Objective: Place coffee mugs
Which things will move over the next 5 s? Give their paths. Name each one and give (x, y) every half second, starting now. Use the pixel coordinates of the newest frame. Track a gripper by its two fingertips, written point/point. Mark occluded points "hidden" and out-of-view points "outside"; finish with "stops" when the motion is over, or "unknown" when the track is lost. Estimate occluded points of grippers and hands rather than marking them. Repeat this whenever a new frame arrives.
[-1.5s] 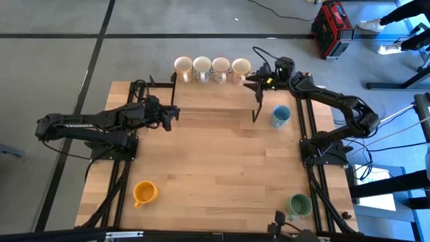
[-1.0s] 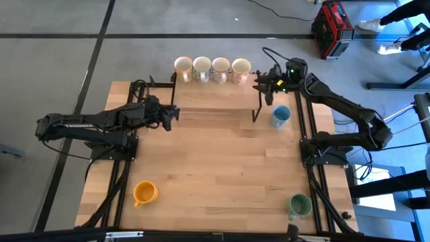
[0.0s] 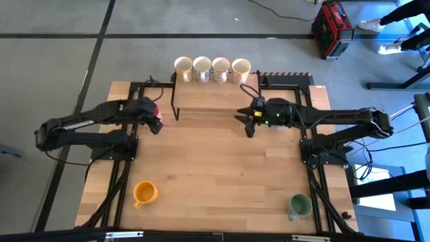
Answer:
pink mug: (153, 116) (155, 117) (156, 117) (161, 122) (172, 133) hidden hidden hidden (196, 152) stops
robot's left gripper: (154, 115)/(160, 120) (154, 118)/(160, 122) (157, 122)/(159, 123) (160, 127)/(160, 128) (172, 136)/(173, 137) (189, 146)/(189, 146) (200, 155)/(201, 155) (200, 155)/(202, 157) (198, 153)/(200, 157) (180, 145)/(181, 150) (166, 143)/(167, 148)
robot's right gripper: (235, 116)/(237, 112) (236, 127)/(238, 121) (235, 126)/(236, 121) (233, 133)/(234, 127) (237, 146)/(237, 136) (245, 149)/(245, 140) (250, 151)/(249, 141) (250, 151)/(249, 141) (250, 151)/(249, 141) (232, 155)/(233, 145) (210, 170)/(210, 160)

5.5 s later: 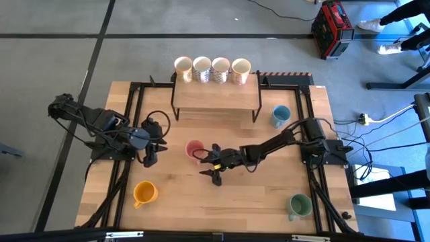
pink mug: (196, 152) (196, 152) (191, 146) (186, 141) (182, 110) (181, 94) (182, 89) stops
robot's left gripper: (166, 144)/(167, 149) (166, 144)/(167, 149) (166, 144)/(167, 149) (161, 141)/(161, 146) (158, 129)/(159, 134) (159, 126)/(160, 131) stops
robot's right gripper: (199, 172)/(200, 163) (194, 171)/(195, 165) (195, 168)/(195, 167) (185, 161)/(185, 161) (175, 127)/(175, 126) (177, 108)/(177, 107) (178, 103)/(178, 103) (177, 103)/(177, 103) (178, 106)/(178, 103) (181, 109)/(182, 103) (182, 109)/(183, 104)

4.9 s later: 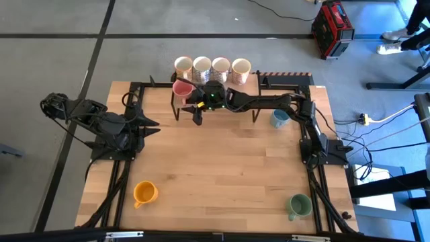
blue mug: (280, 117) (280, 117) (280, 117) (280, 117) (280, 117) hidden hidden hidden hidden (271, 123) (255, 139)
robot's right gripper: (182, 109)/(183, 104) (184, 108)/(185, 103) (196, 107)/(198, 102) (224, 120)/(227, 115) (252, 121)/(256, 115) (275, 125)/(280, 123) (276, 119)/(281, 116) (273, 120)/(277, 117) (274, 123)/(275, 123) (270, 127)/(270, 127) (253, 142)/(253, 142)

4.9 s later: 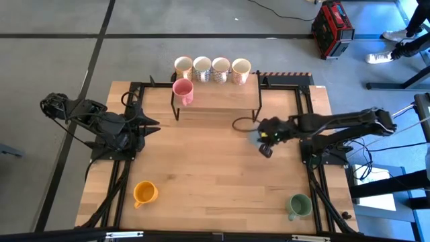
blue mug: (257, 137) (243, 145) (238, 148) (238, 149) (238, 149) (238, 149) (238, 150) (232, 148) (225, 143) (218, 127) (215, 113)
robot's right gripper: (258, 140)/(258, 139) (241, 152)/(241, 152) (236, 157)/(236, 157) (235, 160)/(237, 154) (244, 159)/(246, 152) (245, 164)/(248, 158) (236, 168)/(238, 162) (234, 164)/(234, 163) (220, 158)/(221, 158) (213, 144)/(213, 143) (210, 129)/(211, 129)

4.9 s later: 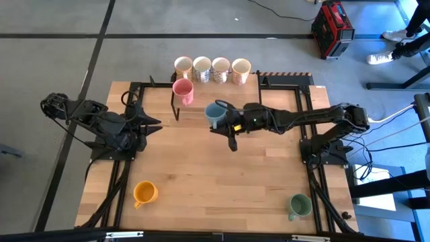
blue mug: (216, 115) (211, 106) (209, 98) (205, 94) (204, 93) stops
robot's right gripper: (210, 131)/(210, 130) (205, 123)/(205, 123) (201, 110)/(201, 110) (199, 108)/(199, 107) (197, 107)/(197, 106) (197, 106)/(197, 105) (197, 105)/(197, 105) (195, 106)/(196, 104) (196, 106)/(196, 104) stops

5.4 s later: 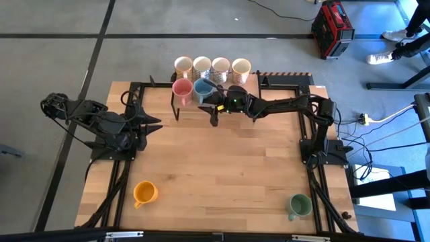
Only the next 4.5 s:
robot's left gripper: (161, 121)/(163, 126) (161, 121)/(163, 126) (161, 122)/(163, 127) (161, 122)/(163, 126) (161, 121)/(162, 126) (161, 122)/(162, 126) (161, 122)/(162, 127) (161, 122)/(162, 127) (164, 135)/(165, 140) (169, 143)/(169, 148)
robot's right gripper: (198, 106)/(200, 102) (199, 107)/(200, 102) (199, 110)/(201, 102) (202, 110)/(204, 102) (202, 109)/(205, 101) (207, 110)/(210, 102) (204, 113)/(206, 106) (208, 119)/(210, 111) (207, 160)/(208, 151) (247, 196)/(251, 187)

